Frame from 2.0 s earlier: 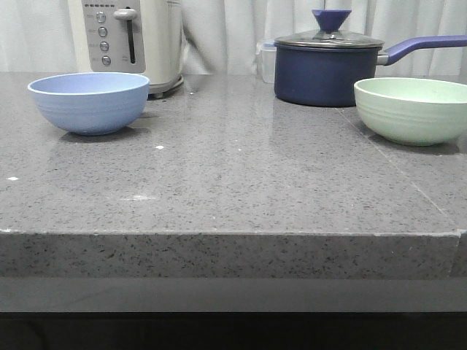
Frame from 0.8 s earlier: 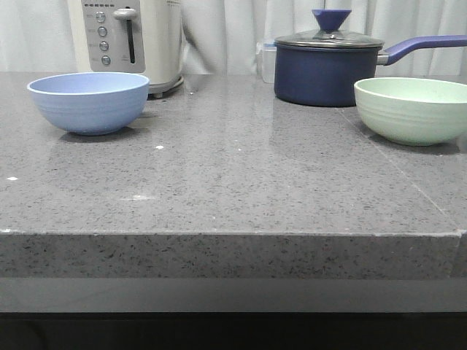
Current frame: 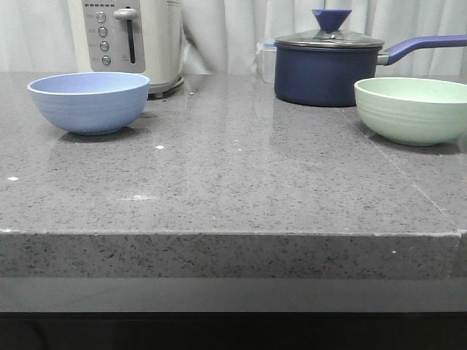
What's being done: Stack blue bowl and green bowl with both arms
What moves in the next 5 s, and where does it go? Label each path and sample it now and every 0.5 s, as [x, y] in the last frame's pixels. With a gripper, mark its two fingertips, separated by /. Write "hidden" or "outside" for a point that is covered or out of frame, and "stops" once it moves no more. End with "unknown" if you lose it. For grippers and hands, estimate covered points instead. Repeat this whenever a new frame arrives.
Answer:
green bowl: [416, 111] [416, 111] [416, 111] [416, 111] [417, 111] [419, 110] [384, 71] [281, 90] [255, 104] [251, 112] [250, 114]
right gripper: outside outside outside outside outside [461, 101]/[466, 107] [421, 64]/[433, 69] [321, 81]/[332, 84] [296, 77]/[313, 78] [291, 65]/[316, 64] [344, 53]/[365, 53]

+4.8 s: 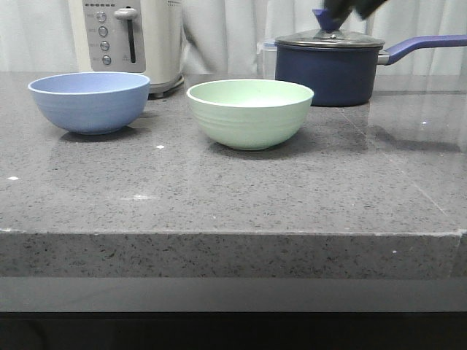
blue bowl: [89, 103] [89, 103] [89, 103] [89, 103] [89, 103] [89, 103] [89, 103] [87, 102] [96, 67] [203, 22] [244, 52]
left gripper: outside outside outside outside outside outside [55, 83]/[11, 95] [57, 93]/[30, 103] [58, 54]/[37, 62] outside [217, 58]/[193, 63]
right gripper: [332, 22]/[362, 18] [361, 99]/[371, 105] [336, 115]/[345, 123] [325, 121]/[334, 129] stops

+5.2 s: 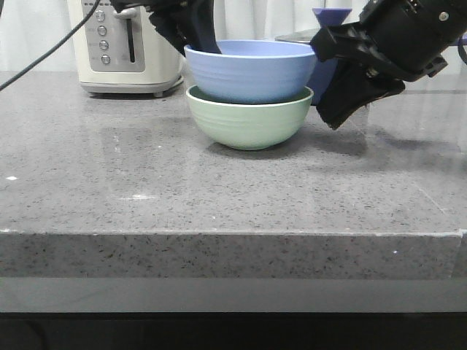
blue bowl: [251, 73] [251, 78] [249, 87] stops
left gripper: [217, 58]/[193, 63] [218, 61]/[193, 63] [228, 66]/[192, 70] outside outside outside outside outside outside outside outside
right gripper: [325, 121]/[334, 129] [325, 121]/[334, 129] [325, 121]/[334, 129] [325, 121]/[334, 129] [334, 121]/[344, 129] outside outside outside outside outside outside

